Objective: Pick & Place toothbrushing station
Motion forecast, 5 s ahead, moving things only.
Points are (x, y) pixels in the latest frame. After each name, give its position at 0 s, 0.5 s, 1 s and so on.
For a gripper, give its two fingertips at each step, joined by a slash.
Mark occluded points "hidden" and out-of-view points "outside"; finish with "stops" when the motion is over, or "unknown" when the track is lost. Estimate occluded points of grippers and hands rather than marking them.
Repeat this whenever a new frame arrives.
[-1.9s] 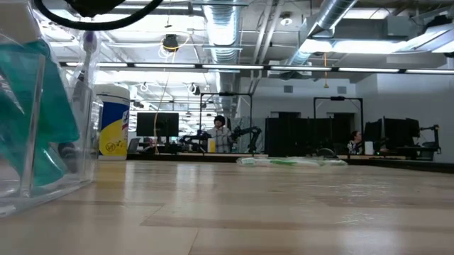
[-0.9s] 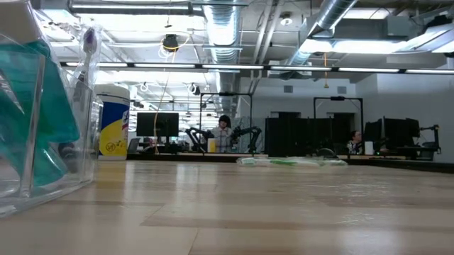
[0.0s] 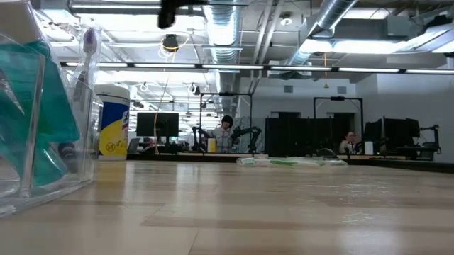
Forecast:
wrapped green toothbrush: (281, 161) (281, 161) (281, 161) (281, 161) (281, 161) (281, 161) (280, 154) (276, 135) (273, 117) hidden hidden
robot's left gripper: (208, 1)/outside (234, 29)/(234, 14) (245, 95)/(248, 80) (239, 127)/(243, 120) (235, 142)/(239, 138) (251, 150)/(256, 146) (246, 158)/(250, 157) (247, 159)/(247, 159) (252, 124)/(252, 124) (189, 28)/(189, 28) outside

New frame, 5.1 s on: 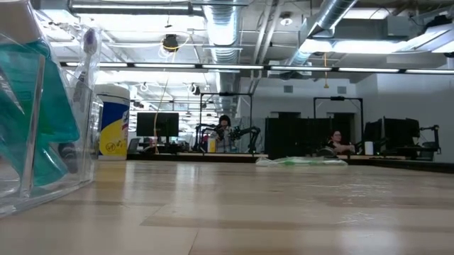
wrapped green toothbrush: hidden hidden hidden hidden (6, 21) (23, 16) (29, 5) (19, 4) (11, 6) (9, 27) (10, 47)
teal mouthwash bottle: (32, 76) (32, 76) (32, 76) (33, 77) (39, 78) (50, 78) (55, 78) (55, 78) (55, 78) (54, 88) (54, 107)
robot's left gripper: outside outside outside outside outside outside outside outside outside outside (56, 17)/(56, 17)

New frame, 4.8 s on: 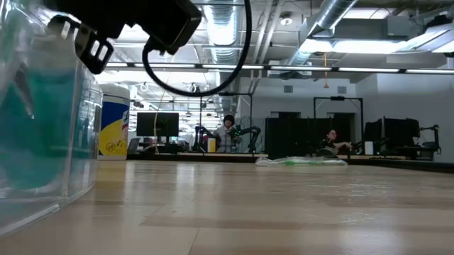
wrapped green toothbrush: (8, 46) (11, 48) (14, 50) (43, 67) stops
wrapped green toothbrush: (299, 162) (299, 162) (299, 162) (299, 162) (299, 162) (299, 162) (299, 162) (299, 162) (296, 162) (287, 161) (267, 150)
teal mouthwash bottle: (54, 103) (54, 111) (54, 119) stops
robot's left gripper: outside (80, 6)/outside outside outside outside outside (211, 5)/outside (211, 20)/(211, 8) stops
robot's right gripper: outside outside outside outside outside/(279, 1) (278, 101)/(280, 104) (299, 125)/(301, 127) (298, 135)/(299, 137) (302, 146)/(304, 147) (302, 162)/(304, 163) (289, 139)/(289, 139)

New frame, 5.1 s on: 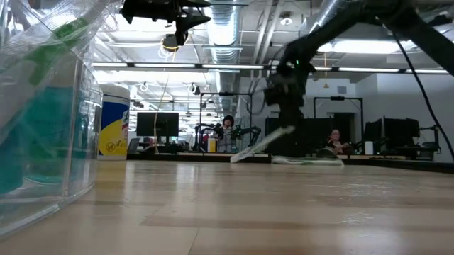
wrapped green toothbrush: (262, 145) (252, 96) (246, 48) (247, 55) (231, 27) (219, 9) (212, 8) (210, 7) (211, 7) (209, 5) (207, 4)
robot's left gripper: (211, 18)/(210, 6) (211, 19)/(210, 8) (216, 24)/(216, 12) (229, 67)/(233, 55) (211, 11)/outside (210, 11)/outside (209, 9)/outside (192, 33)/(190, 24) (209, 31)/(206, 22) (212, 10)/(208, 1) (217, 11)/(213, 1)
robot's right gripper: (283, 128)/(283, 128) (268, 70)/(268, 70) (265, 15)/(265, 15) (266, 22)/(266, 22) outside outside outside outside outside outside outside

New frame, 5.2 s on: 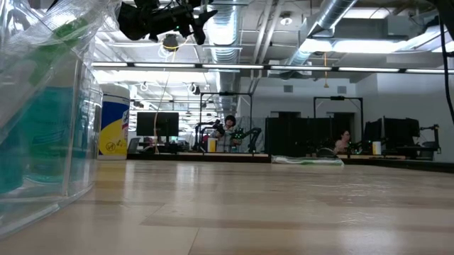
wrapped green toothbrush: (206, 4) (206, 4) (205, 4) (203, 9) (194, 18) (193, 17) (197, 9) (163, 4) hidden hidden hidden
robot's left gripper: (217, 10)/(213, 1) (216, 9)/(213, 3) (212, 11)/(210, 7) (209, 13)/(209, 13) (199, 17)/(199, 17) (202, 4)/(202, 4) outside outside outside outside outside

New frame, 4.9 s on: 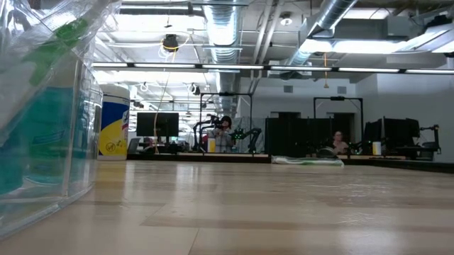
wrapped green toothbrush: (43, 67) (20, 54) (7, 46) stops
teal mouthwash bottle: (54, 119) (27, 115) (11, 113) stops
robot's left gripper: outside outside outside outside outside (234, 70)/(237, 54) (258, 54)/(262, 40) (208, 14)/(211, 2) (208, 22)/(210, 10) (210, 26)/(212, 14) (210, 25)/(212, 13)
robot's right gripper: outside outside outside outside outside outside (295, 27)/(297, 29) (292, 108)/(296, 109) (279, 136)/(283, 138) (277, 135)/(281, 137) (273, 144)/(278, 147)

